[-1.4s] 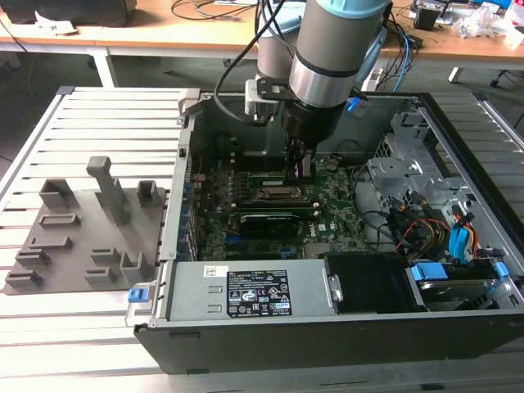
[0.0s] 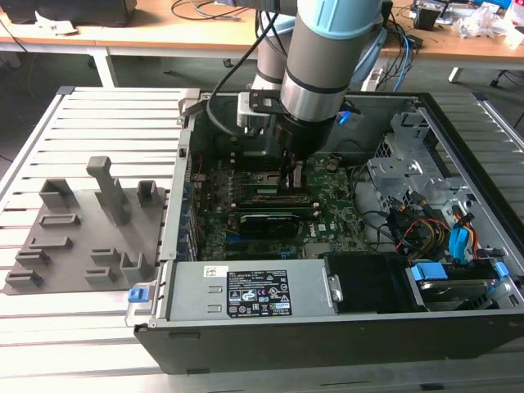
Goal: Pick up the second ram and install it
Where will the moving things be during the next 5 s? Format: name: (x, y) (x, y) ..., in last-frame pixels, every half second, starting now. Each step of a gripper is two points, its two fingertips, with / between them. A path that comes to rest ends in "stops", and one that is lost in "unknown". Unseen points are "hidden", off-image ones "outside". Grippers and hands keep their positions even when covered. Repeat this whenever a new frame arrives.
green RAM stick: (279, 190) (277, 196) (276, 198) (276, 200) stops
robot gripper: (284, 190)/(284, 186) (280, 195)/(280, 191) (280, 197)/(280, 193) (279, 199)/(279, 195) stops

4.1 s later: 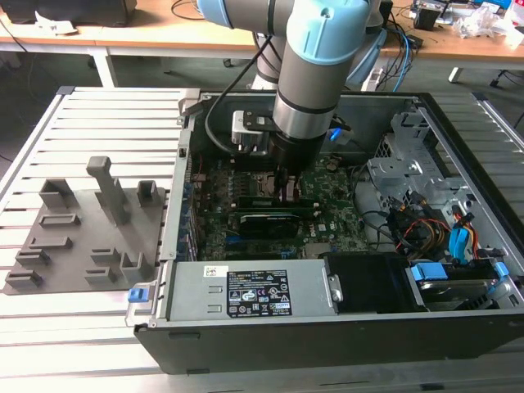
robot gripper: (279, 202)/(279, 198) (279, 202)/(279, 198) (279, 202)/(279, 198) (279, 201)/(279, 197) (280, 197)/(280, 191) (281, 193)/(281, 184) (284, 191)/(284, 181) (290, 189)/(289, 179) (295, 188)/(295, 178) (305, 189)/(304, 180) (311, 195)/(310, 190)

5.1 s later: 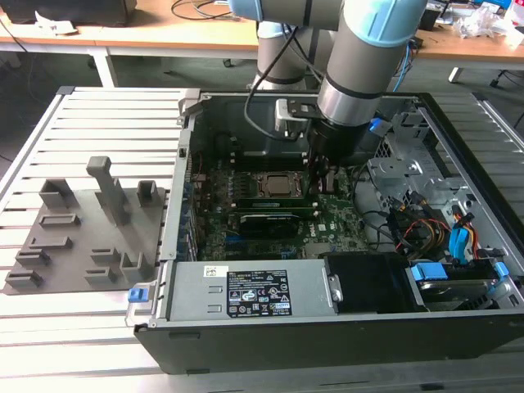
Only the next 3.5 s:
robot gripper: (312, 196)/(311, 192) (312, 198)/(311, 194) (305, 199)/(305, 195) (289, 199)/(289, 195) (276, 198)/(276, 194) (278, 195)/(278, 191) (280, 192)/(280, 188) (282, 190)/(282, 185)

